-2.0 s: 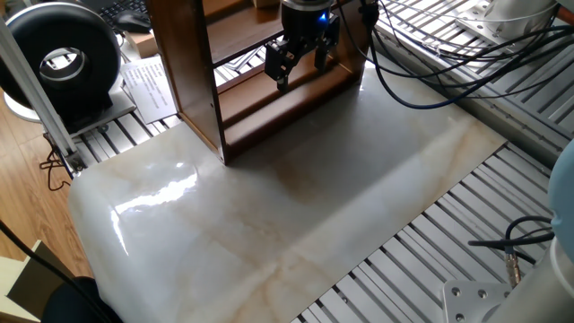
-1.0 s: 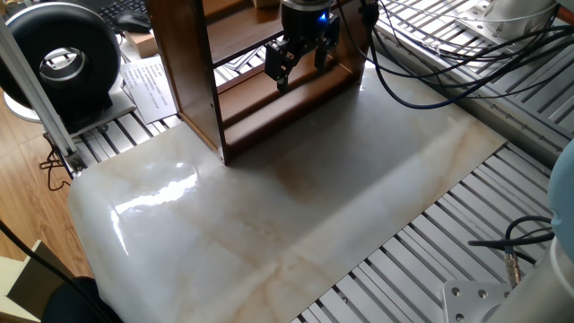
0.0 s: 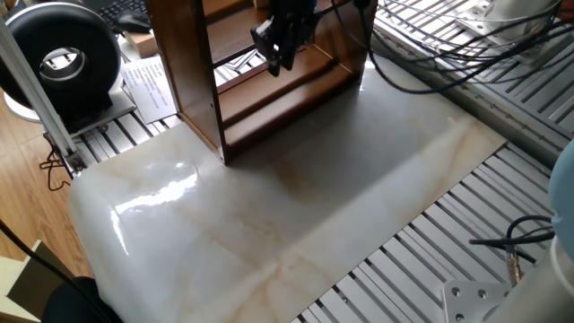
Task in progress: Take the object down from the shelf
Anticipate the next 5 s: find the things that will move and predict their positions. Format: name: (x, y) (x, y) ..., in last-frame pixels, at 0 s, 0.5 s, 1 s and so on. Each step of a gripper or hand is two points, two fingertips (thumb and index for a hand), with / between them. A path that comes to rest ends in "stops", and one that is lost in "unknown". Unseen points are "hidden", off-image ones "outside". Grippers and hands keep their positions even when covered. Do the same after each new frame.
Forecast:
gripper: (273, 74)/(287, 67) (279, 64)/(296, 55) (297, 49)/(315, 39) (296, 37)/(318, 27) (293, 15)/(319, 4) (291, 5)/outside outside outside outside outside outside

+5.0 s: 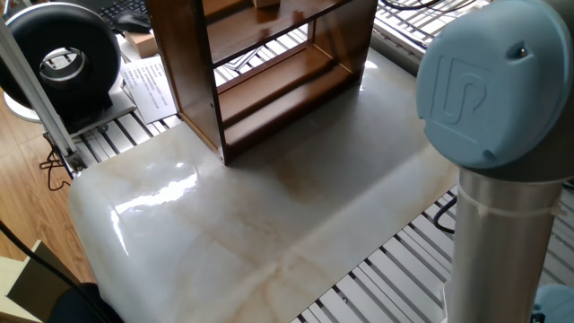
small wooden block: (266, 2) (266, 2) (266, 2) (267, 2) (268, 1) hidden hidden hidden hidden (315, 66) (316, 93)
gripper: outside outside outside outside outside outside outside (298, 13)/(299, 13) (317, 42)/(318, 42) (313, 74)/(314, 74) (319, 93)/(320, 93)

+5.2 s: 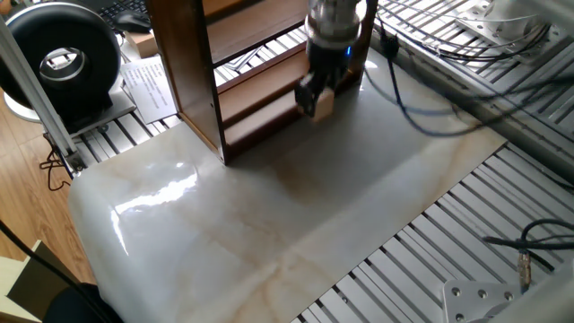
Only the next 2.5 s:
small wooden block: (317, 103) (322, 125) (321, 143) (326, 152) (325, 156) (326, 158)
human hand: outside outside outside (133, 286)/(147, 277) (256, 215)/(280, 204) (295, 179)/(333, 163)
gripper: (317, 108)/(317, 108) (321, 129)/(321, 128) (318, 146)/(318, 146) (313, 161)/(336, 140) (313, 157)/(334, 133) (341, 141)/(342, 140)

